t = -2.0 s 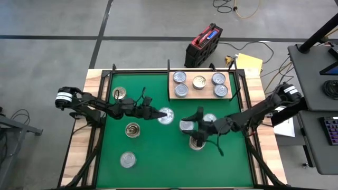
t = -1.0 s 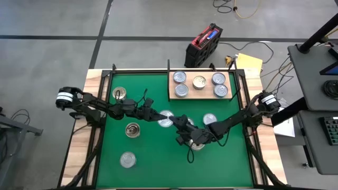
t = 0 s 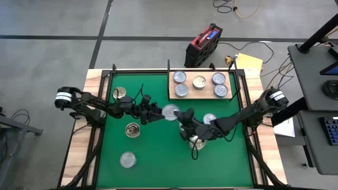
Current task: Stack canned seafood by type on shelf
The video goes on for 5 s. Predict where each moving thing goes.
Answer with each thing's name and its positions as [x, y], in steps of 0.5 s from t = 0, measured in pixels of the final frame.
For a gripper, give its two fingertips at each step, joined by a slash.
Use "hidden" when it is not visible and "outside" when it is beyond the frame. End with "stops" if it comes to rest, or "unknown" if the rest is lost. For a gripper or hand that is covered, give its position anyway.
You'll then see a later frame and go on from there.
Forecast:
blue-labelled silver can: [171, 112] [184, 109] [196, 105] [200, 100] [201, 99] stops
robot's left gripper: [168, 112]/[165, 117] [165, 106]/[163, 115] [159, 100]/[160, 108] stops
robot's right gripper: [175, 115]/[175, 113] [192, 112]/[192, 107] [200, 110]/[201, 105] [202, 104]/[203, 100] [203, 102]/[203, 98] [204, 100]/[204, 96] stops

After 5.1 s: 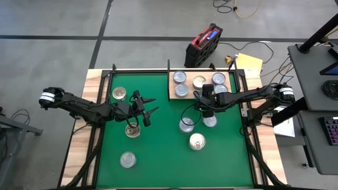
robot's left gripper: [156, 100]/[159, 107] [156, 100]/[159, 107] [156, 100]/[159, 107] [156, 100]/[159, 107] [156, 100]/[159, 107] [156, 100]/[159, 107] [156, 101]/[159, 108] [157, 99]/[160, 106] [158, 97]/[161, 104] [160, 92]/[163, 100] [160, 92]/[163, 100]
robot's right gripper: [203, 100]/[203, 95] [203, 99]/[203, 92] [202, 101]/[203, 93] [202, 102]/[203, 93] [202, 100]/[203, 92] [202, 99]/[204, 91] [195, 101]/[196, 100] [201, 103]/[201, 103] [202, 104]/[202, 104] [196, 100]/[196, 100] [198, 100]/[198, 100]

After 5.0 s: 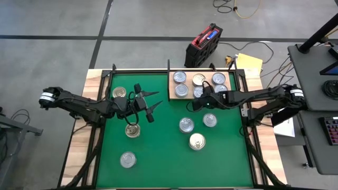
robot's left gripper: [160, 92]/[163, 100] [155, 87]/[159, 93] [153, 85]/[158, 91] [153, 85]/[158, 91] [153, 85]/[158, 91] [153, 85]/[158, 91] [153, 85]/[158, 92] [152, 85]/[156, 91] [148, 90]/[152, 97] [145, 89]/[149, 96] [145, 89]/[149, 96]
robot's right gripper: [198, 100]/[198, 100] [202, 101]/[202, 101] [202, 102]/[202, 102] [203, 97]/[203, 97] [196, 99]/[196, 99] [197, 97]/[197, 97] [196, 98]/[196, 98] [193, 80]/[193, 80] [185, 78]/[185, 78] [186, 75]/[186, 75] [184, 78]/[184, 78]

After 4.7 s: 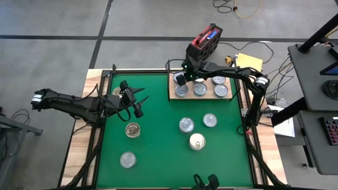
robot's right gripper: [186, 77]/[186, 77] [184, 78]/[184, 78] [183, 78]/[183, 78] [181, 79]/[181, 79] [182, 78]/[182, 78] [183, 90]/[183, 90] [182, 92]/[182, 92] [179, 93]/[179, 93] [179, 90]/[179, 90] [189, 91]/[189, 91] [187, 91]/[187, 91]

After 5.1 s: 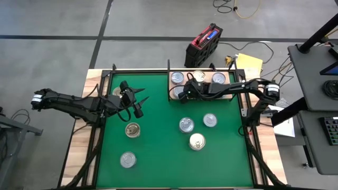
robot's right gripper: [187, 91]/[187, 91] [185, 92]/[185, 92] [198, 87]/[198, 87] [203, 82]/[203, 82] [199, 77]/[199, 77] [199, 77]/[199, 77] [202, 78]/[202, 78] [204, 79]/[204, 79] [206, 78]/[206, 78] [200, 81]/[200, 81] [197, 90]/[197, 90]

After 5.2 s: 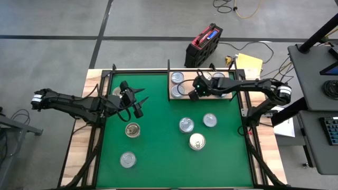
robot's left gripper: [145, 89]/[149, 96] [145, 89]/[149, 96] [145, 89]/[149, 96] [145, 89]/[149, 96] [145, 89]/[149, 96] [145, 89]/[149, 96] [149, 95]/[151, 102] [157, 108]/[159, 115] [167, 117]/[168, 124] [179, 123]/[180, 130] [182, 137]/[183, 144]
robot's right gripper: [198, 91]/[198, 91] [201, 93]/[201, 92] [203, 93]/[203, 93] [205, 94]/[205, 94] [205, 93]/[205, 93] [202, 91]/[202, 91] [199, 104]/[200, 104] [200, 119]/[200, 119] [205, 128]/[205, 128] stops

